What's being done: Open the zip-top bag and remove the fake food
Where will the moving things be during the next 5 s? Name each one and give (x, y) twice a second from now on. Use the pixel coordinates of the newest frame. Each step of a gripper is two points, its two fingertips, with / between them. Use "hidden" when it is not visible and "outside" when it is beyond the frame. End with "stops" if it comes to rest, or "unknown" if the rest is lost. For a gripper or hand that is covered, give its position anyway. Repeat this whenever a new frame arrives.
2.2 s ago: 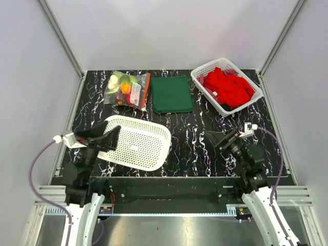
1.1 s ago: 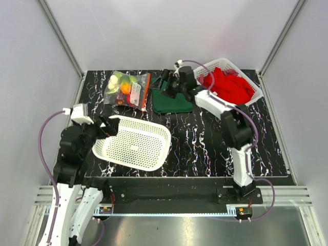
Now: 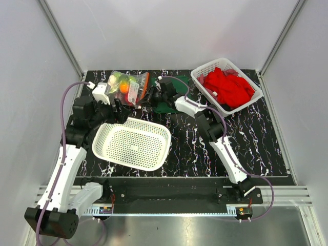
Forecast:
clear zip-top bag of fake food: (127, 89) (125, 87) (125, 85) (125, 88) (126, 93) (126, 95) (127, 96) (127, 96) (127, 95) stops
red fake bell pepper: (130, 98) (127, 95) (125, 92) (125, 93) (127, 94) (129, 94) (130, 96) stops
robot's left gripper: (116, 109)/(130, 111) (113, 104)/(128, 108) (109, 94)/(123, 100) (117, 93)/(127, 99) (121, 92)/(121, 92) (123, 94)/(123, 94) (125, 95)/(125, 95) (126, 96)/(126, 96) (126, 96)/(126, 96) stops
robot's right gripper: (138, 104)/(139, 104) (132, 92)/(132, 92) (127, 86)/(127, 86) (123, 88)/(123, 88) (122, 86)/(122, 86) (124, 89)/(132, 98) (123, 87)/(130, 95) (123, 90)/(127, 95) (125, 94)/(128, 97) (128, 92)/(130, 95) (131, 91)/(132, 93)

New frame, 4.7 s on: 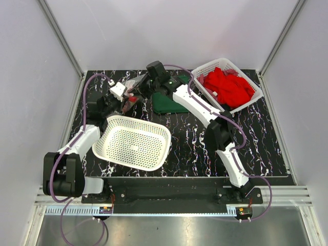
robot's left gripper: (128, 97)/(128, 97) (128, 97)/(128, 97) (128, 97)/(128, 97) (129, 98)/(129, 98) (128, 96)/(133, 100) (127, 95)/(127, 95) (129, 96)/(129, 96) (129, 97)/(129, 97) (130, 98)/(130, 98) (130, 98)/(130, 98) (132, 97)/(141, 106)
robot's right gripper: (130, 91)/(132, 94) (130, 91)/(132, 93) (131, 91)/(132, 93) (131, 92)/(131, 92) (130, 92)/(130, 92) (128, 90)/(132, 96) (126, 92)/(129, 97) (127, 94)/(127, 94) (131, 93)/(131, 93) (136, 89)/(136, 89) (138, 87)/(138, 87)

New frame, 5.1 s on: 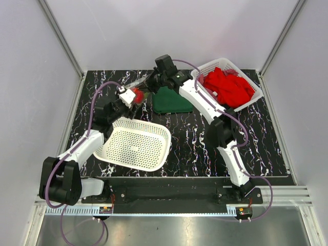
clear zip-top bag of fake food: (135, 96) (132, 98) (132, 99) (132, 101) (133, 102) (133, 103) stops
red fake bell pepper: (137, 96) (135, 98) (135, 98) (130, 102) (129, 104) (128, 105) stops
dark purple fake fruit: hidden hidden hidden (136, 93) (136, 95) (137, 97) (137, 98) (138, 98) stops
robot's left gripper: (131, 96)/(140, 105) (125, 91)/(135, 98) (130, 92)/(130, 92) (120, 97)/(120, 97) (118, 101)/(118, 101) stops
robot's right gripper: (137, 88)/(137, 88) (133, 90)/(133, 90) (133, 90)/(133, 90) (136, 86)/(136, 86) (149, 79)/(149, 79) (149, 78)/(158, 83) (145, 82)/(148, 84) (143, 89)/(145, 90) (143, 93)/(147, 95) (145, 88)/(150, 91) (145, 92)/(149, 95)

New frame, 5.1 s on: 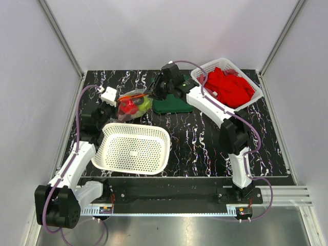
red fake bell pepper: (129, 107) (129, 107) (130, 107) (132, 109) (131, 109) (131, 109) (132, 109) (132, 109) (132, 108) (126, 103) (120, 101)
dark purple fake fruit: (138, 100) (138, 100) (139, 100) (143, 104) (142, 104) (142, 104) (143, 105) (143, 103) (143, 102) (137, 99) (131, 106)
robot's left gripper: (119, 101)/(119, 101) (120, 101)/(120, 101) (121, 102)/(121, 102) (124, 104)/(125, 105) (124, 101)/(124, 101) (125, 102)/(125, 102) (126, 102)/(126, 102) (126, 103)/(126, 103) (127, 103)/(127, 103) (119, 96)/(119, 96) (101, 86)/(112, 86)
robot's right gripper: (145, 92)/(149, 95) (144, 92)/(147, 95) (142, 91)/(145, 94) (136, 81)/(136, 81) (141, 92)/(147, 95) (145, 97)/(150, 93) (150, 102)/(151, 98) (149, 97)/(151, 92) (145, 94)/(147, 89) (140, 89)/(140, 89) (131, 85)/(131, 85)

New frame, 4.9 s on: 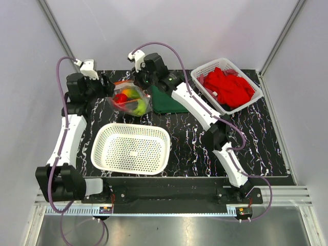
clear zip-top bag of fake food: (130, 99) (131, 102) (131, 105) (131, 105) (132, 106) stops
red fake bell pepper: (120, 99) (119, 108) (119, 113) (119, 113) (120, 115) (121, 115) (121, 114) stops
dark purple fake fruit: (131, 105) (129, 109) (128, 111) (128, 112) (130, 111) (128, 111) (125, 113) (124, 120) (128, 138) (143, 157) (154, 161)
robot's left gripper: (101, 85)/(114, 85) (117, 96)/(122, 96) (124, 108)/(132, 108) (122, 105)/(129, 105) (125, 107)/(134, 106) (126, 113)/(137, 113) (129, 115)/(132, 115) (118, 105)/(125, 105) (126, 139)/(131, 137) (121, 132)/(130, 129) (121, 112)/(126, 111)
robot's right gripper: (134, 83)/(134, 83) (128, 87)/(128, 87) (128, 87)/(128, 87) (127, 88)/(127, 88) (127, 89)/(127, 89) (127, 90)/(127, 90) (129, 93)/(129, 93) (129, 92)/(129, 92) (130, 95)/(130, 95) stops

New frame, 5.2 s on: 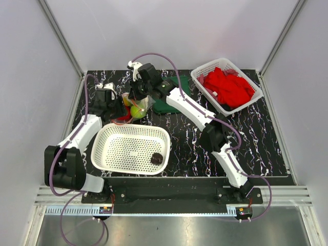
red fake bell pepper: (123, 113) (122, 112) (122, 110) (122, 109) (123, 111) (123, 112) (123, 111) (122, 110) (121, 110) (119, 119) (123, 138)
robot's left gripper: (118, 114)/(127, 111) (112, 115)/(124, 111) (117, 110)/(124, 108) (115, 103)/(121, 102) (111, 100)/(115, 100) (117, 111)/(126, 108) (115, 115)/(127, 108) (117, 113)/(125, 108) (113, 102)/(120, 98) (113, 121)/(121, 117) (117, 142)/(125, 137)

